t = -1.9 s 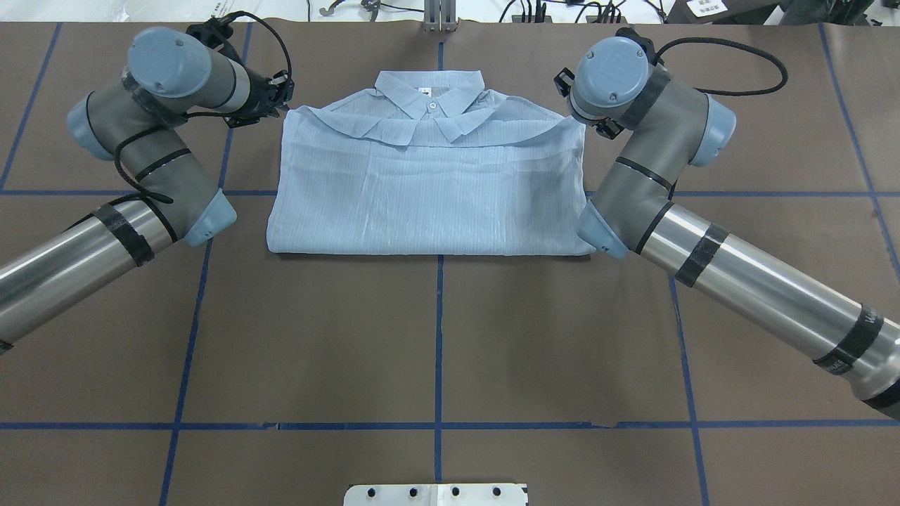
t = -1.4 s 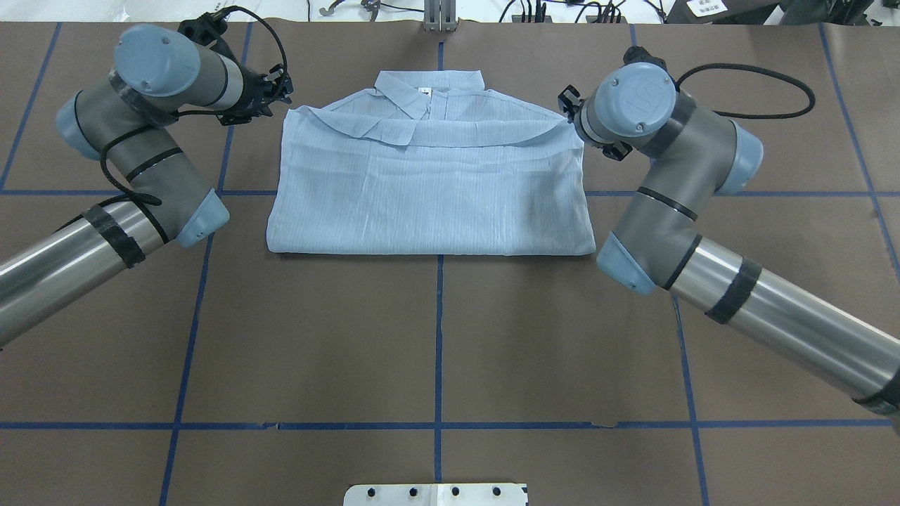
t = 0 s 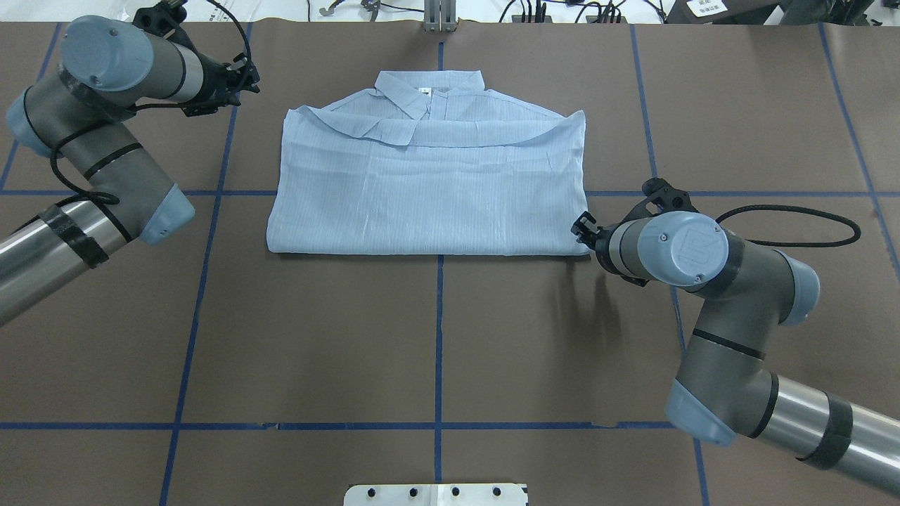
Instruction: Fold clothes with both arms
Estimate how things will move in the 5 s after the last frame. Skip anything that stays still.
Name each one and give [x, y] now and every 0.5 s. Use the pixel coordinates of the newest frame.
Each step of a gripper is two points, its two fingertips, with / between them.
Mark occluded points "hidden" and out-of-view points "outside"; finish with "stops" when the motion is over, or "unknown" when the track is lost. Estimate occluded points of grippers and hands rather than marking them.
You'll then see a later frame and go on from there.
light blue shirt: [432, 174] [432, 174] [432, 174] [433, 176] [444, 192] [455, 208] [482, 268] [514, 339] [520, 354] stops
robot's left gripper: [239, 101]/[256, 88] [238, 101]/[256, 89] [238, 101]/[256, 89] [238, 101]/[255, 89] [238, 101]/[255, 89] [242, 97]/[260, 85] [267, 128]/[285, 116] [289, 197]/[308, 183] [299, 257]/[320, 240] [327, 326]/[349, 308] [337, 358]/[359, 340]
robot's right gripper: [581, 238]/[606, 260] [580, 247]/[604, 268] [577, 248]/[600, 268] [579, 249]/[591, 259] [585, 250]/[586, 250] [593, 307]/[593, 307] [625, 476]/[625, 476] outside [574, 387]/[627, 427] [584, 258]/[641, 295] [577, 230]/[629, 263]

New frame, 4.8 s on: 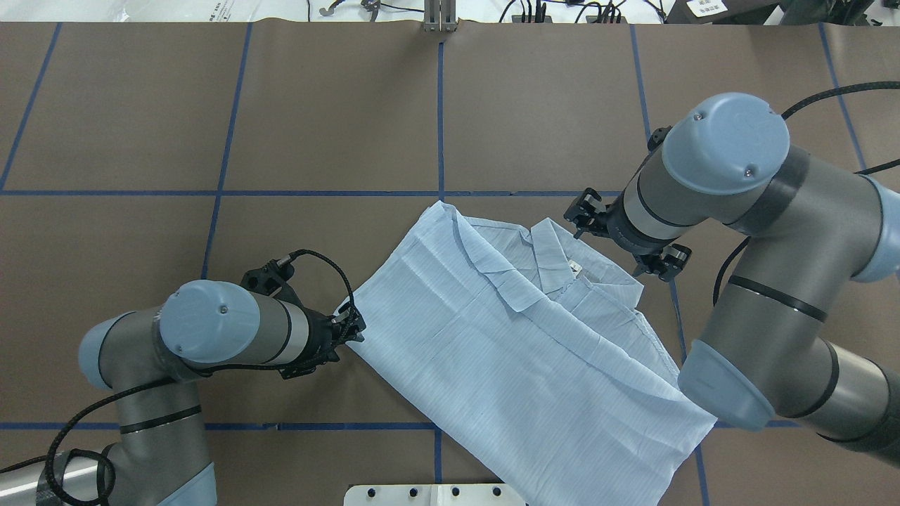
light blue shirt: [520, 354] [520, 354] [520, 354] [520, 354] [523, 350] [495, 327] [446, 276] [429, 260] stops
robot's left gripper: [337, 353]/[359, 335] [339, 354]/[360, 337] [342, 349]/[362, 333] [344, 342]/[359, 330] [348, 307]/[348, 307] [342, 234]/[342, 234] [346, 131]/[346, 131] [355, 98]/[362, 94] [311, 127]/[336, 113] [263, 133]/[288, 120] [257, 135]/[282, 122]
robot's right gripper: [581, 236]/[634, 270] [576, 230]/[628, 261] [578, 229]/[630, 260] [580, 234]/[631, 264] [579, 235]/[630, 264] [578, 234]/[629, 263] [574, 228]/[625, 257] [550, 229]/[601, 257] [488, 260]/[539, 282] [453, 324]/[508, 327] [475, 348]/[527, 340]

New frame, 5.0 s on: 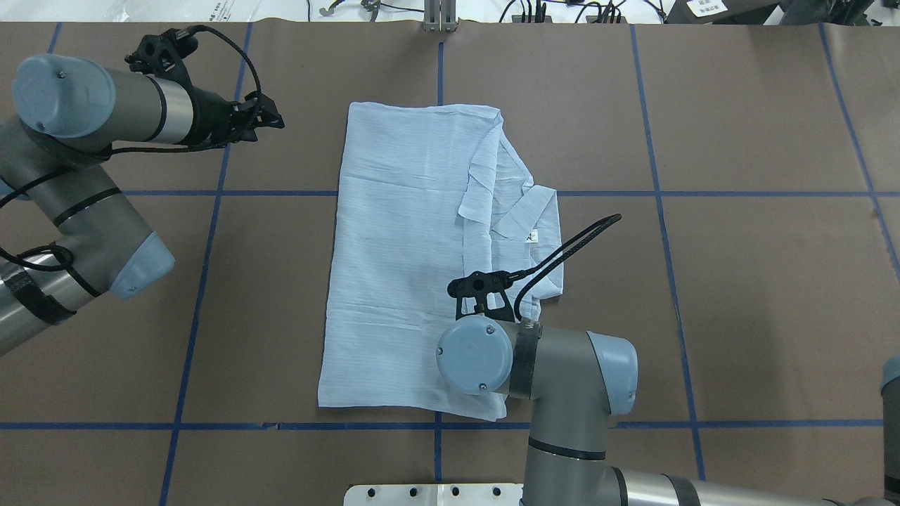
light blue shirt: [429, 260] [450, 264] stops
robot's right gripper: [479, 348]/[531, 339] [542, 347]/[595, 334] [580, 349]/[635, 338] [560, 340]/[618, 342] [516, 330]/[567, 359] [503, 338]/[542, 378] [508, 349]/[547, 390] [514, 354]/[553, 394] [519, 359]/[556, 397] [524, 365]/[551, 394] [523, 366]/[550, 394]

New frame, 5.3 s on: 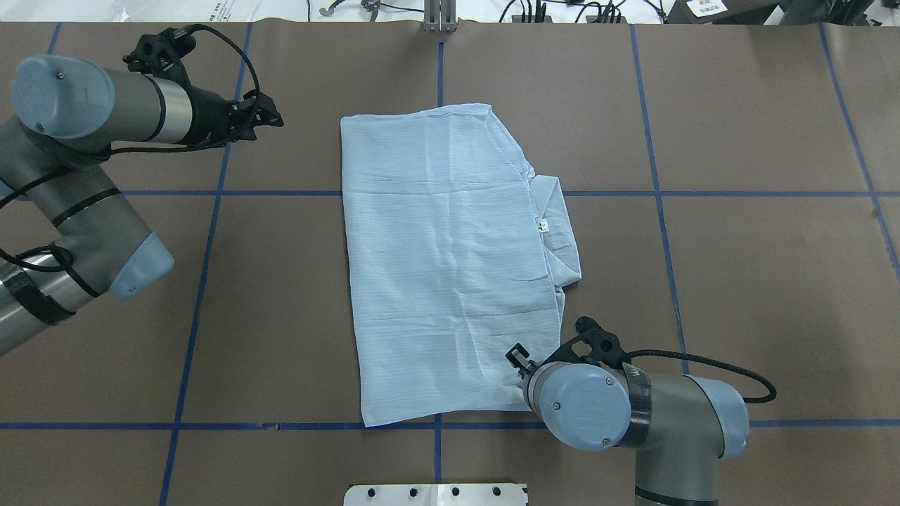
light blue shirt: [450, 264] [450, 264] [450, 264] [450, 264] [451, 266] [452, 267] [453, 268] [453, 268] [453, 268] [453, 266] [451, 243]
robot's left gripper: [256, 134]/[281, 121] [255, 134]/[281, 121] [256, 133]/[282, 120] [290, 169]/[313, 150] [319, 290]/[341, 268] [332, 369]/[355, 346] [342, 417]/[366, 396] [357, 435]/[379, 415] [365, 430]/[377, 419] [376, 411]/[376, 411] [370, 340]/[370, 339]
robot's right gripper: [526, 370]/[546, 392] [530, 381]/[535, 386] [533, 383]/[533, 383] [535, 383]/[536, 384] [536, 388]/[536, 389] [531, 393]/[532, 394] [529, 393]/[529, 394] [529, 393]/[530, 393] [530, 393]/[530, 393] [528, 388]/[528, 388] [533, 327]/[533, 328]

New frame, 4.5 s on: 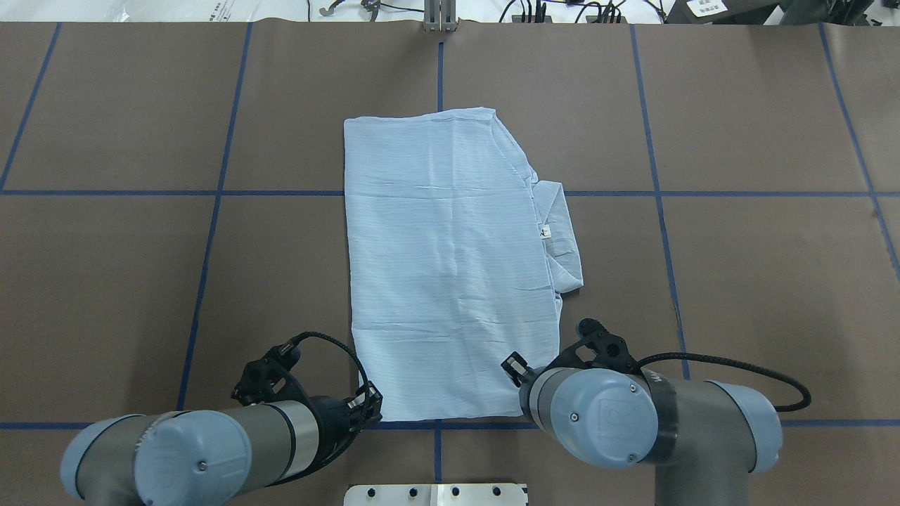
light blue shirt: [453, 267] [452, 246] [445, 202] [444, 193] [443, 186] [442, 178] stops
robot's left gripper: [376, 412]/[376, 412] [371, 346]/[371, 346] [340, 223]/[340, 223] [331, 139]/[331, 139] [348, 109]/[348, 109] [346, 102]/[347, 101] [330, 92]/[341, 82] [292, 70]/[315, 55] [201, 69]/[228, 67] [22, 43]/[54, 57] outside
robot's right gripper: [527, 389]/[528, 389] [532, 333]/[533, 333] [530, 237]/[530, 238] [504, 150]/[505, 150] [484, 123]/[485, 123] [480, 117]/[480, 118] [478, 91]/[500, 108] [519, 58]/[560, 81] [635, 62]/[685, 70] [779, 76]/[835, 75] [893, 121]/outside

